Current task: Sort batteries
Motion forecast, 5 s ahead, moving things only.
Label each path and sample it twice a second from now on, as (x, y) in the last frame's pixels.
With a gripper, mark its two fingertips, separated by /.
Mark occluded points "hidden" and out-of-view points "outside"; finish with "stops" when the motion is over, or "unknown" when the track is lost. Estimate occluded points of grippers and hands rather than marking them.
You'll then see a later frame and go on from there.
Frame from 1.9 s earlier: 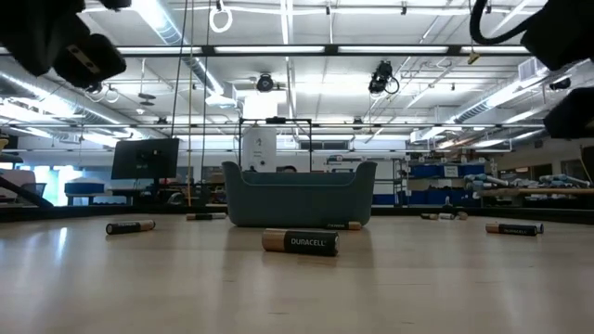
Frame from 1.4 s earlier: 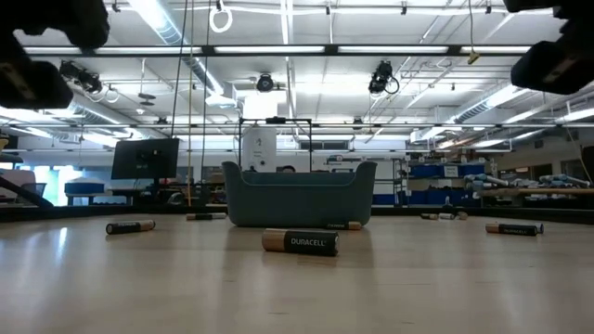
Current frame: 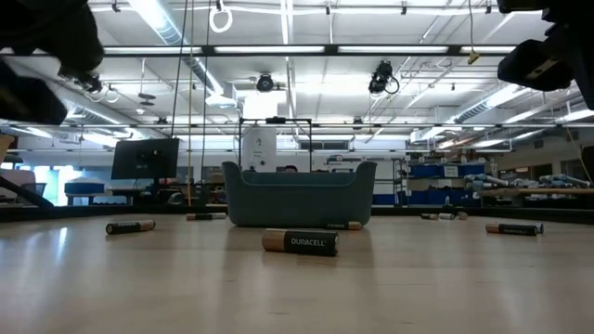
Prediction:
silver battery: (446, 216) (446, 216) (446, 216) (446, 216) (446, 216) (446, 216) (446, 216) (447, 216) (449, 216) (437, 196) (353, 126)
copper-tipped battery: (461, 215) (461, 215) (461, 215) (461, 215) (461, 215) (461, 215) (461, 215) (463, 215) (468, 215) (479, 215) (486, 215)
robot's left gripper: outside (106, 84)/(106, 83) (220, 103)/(220, 103) (250, 104)/(250, 104) (244, 93)/(244, 93) (240, 94)/(240, 94) (239, 96)/(239, 96) (238, 103)/(238, 103) stops
robot's right gripper: outside (536, 121)/(534, 121) (420, 107)/(420, 108) (414, 154)/(414, 154) (430, 172)/(436, 172) (435, 201)/(443, 200) (440, 213)/(450, 211) (442, 222)/(448, 221) (441, 219)/(445, 218) (427, 195)/(430, 195) (342, 123)/(344, 124)

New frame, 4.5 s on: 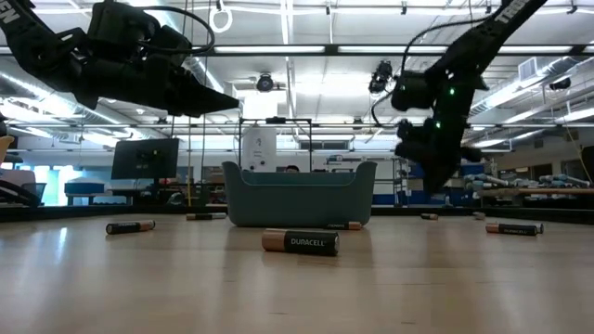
silver battery: (437, 196) (353, 126) (296, 145) hidden hidden hidden hidden hidden hidden hidden hidden
robot's right gripper: (427, 195)/(430, 195) (342, 123)/(344, 124) (290, 157)/(292, 158) (301, 198)/(304, 198) (301, 192)/(306, 193) (327, 133)/(327, 134) (369, 187)/(369, 187) (362, 218)/(364, 218) (362, 215)/(367, 215) (351, 227)/(356, 228) (353, 232)/(354, 232)

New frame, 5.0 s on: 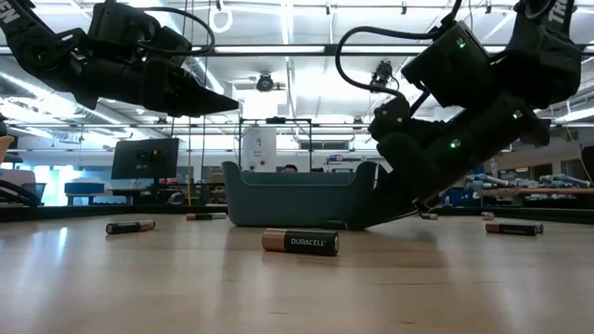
black and copper battery: (342, 225) (346, 225) (345, 202) (308, 149) (278, 107) (277, 105) (277, 104) (277, 103) (266, 93) (188, 80) hidden
robot's left gripper: (238, 105)/(238, 105) (238, 105)/(238, 105) (228, 93)/(228, 93) (249, 106)/(239, 101) (269, 117)/(255, 107) (275, 104)/(262, 93) (277, 105)/(267, 97) (276, 100)/(273, 96) (276, 99)/(273, 97) (182, 78)/(176, 74) outside
robot's right gripper: (353, 232)/(354, 232) (361, 226)/(361, 227) (357, 202)/(358, 203) (314, 137)/(315, 140) (294, 110)/(295, 112) (294, 110)/(295, 112) (290, 102)/(292, 104) (290, 102)/(292, 104) (299, 100)/(304, 106) (317, 108)/(319, 111) (327, 127)/(329, 128)

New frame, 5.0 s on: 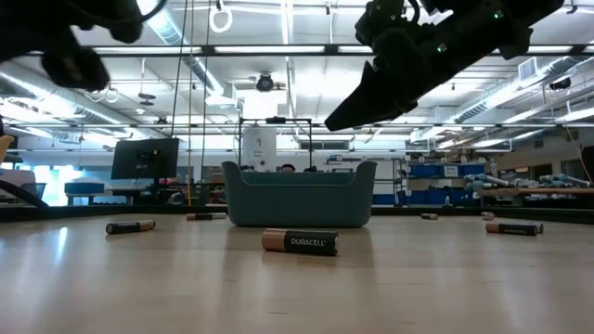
robot's left gripper: outside outside outside outside outside (100, 30)/(99, 29) (237, 28)/(236, 28) (252, 41)/(252, 40) (248, 66)/(248, 66) stops
robot's right gripper: (327, 127)/(329, 128) (330, 133)/(332, 134) (330, 132)/(331, 134) (329, 132)/(331, 133) (335, 127)/(337, 128) (389, 126)/(389, 126) (478, 184)/(479, 184) (503, 200)/(504, 199) (499, 201)/(500, 204) (518, 226)/(518, 226) (534, 236)/(531, 234)

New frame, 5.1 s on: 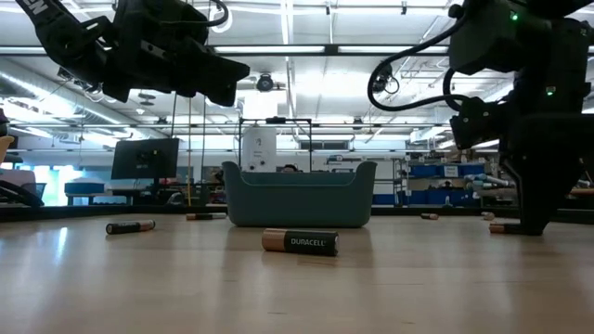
black and copper battery: (514, 229) (496, 219) (454, 183) (375, 111) (301, 38) (294, 25) (286, 13) (284, 8) (284, 7) (286, 1) hidden
robot's left gripper: (247, 69)/(247, 69) (247, 69)/(247, 69) (247, 69)/(247, 69) (254, 73)/(253, 72) (265, 33)/(257, 19) (269, 10)/outside (306, 11)/outside outside outside outside (259, 38)/(256, 35)
robot's right gripper: (534, 239)/(531, 236) (526, 232)/(525, 231) (478, 196)/(477, 196) (381, 118)/(381, 119) (302, 41)/(303, 43) (293, 21)/(294, 22) (293, 20)/(294, 22) (293, 19)/(294, 21) (293, 21)/(295, 24) (309, 29)/(316, 34) (336, 98)/(341, 98)

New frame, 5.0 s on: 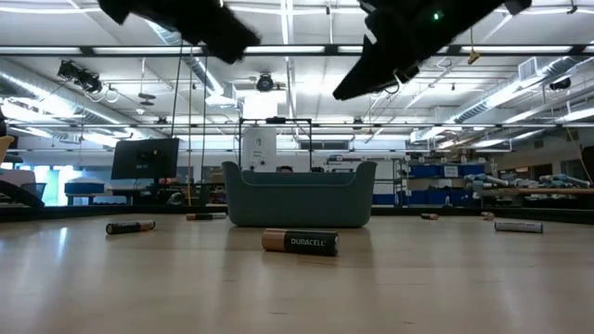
robot's left gripper: (259, 38)/(256, 35) (102, 98)/(94, 92) outside outside outside outside outside (99, 106)/(98, 106) (202, 134)/(202, 134) (184, 173)/(183, 172) (243, 141)/(243, 140)
robot's right gripper: (336, 98)/(341, 98) (341, 114)/(347, 115) (341, 117)/(346, 117) (339, 121)/(344, 121) (338, 122)/(343, 122) (338, 122)/(343, 122) (339, 121)/(343, 120) (348, 129)/(349, 128) (374, 135)/(375, 135) (381, 137)/(382, 138) (464, 181)/(465, 181)

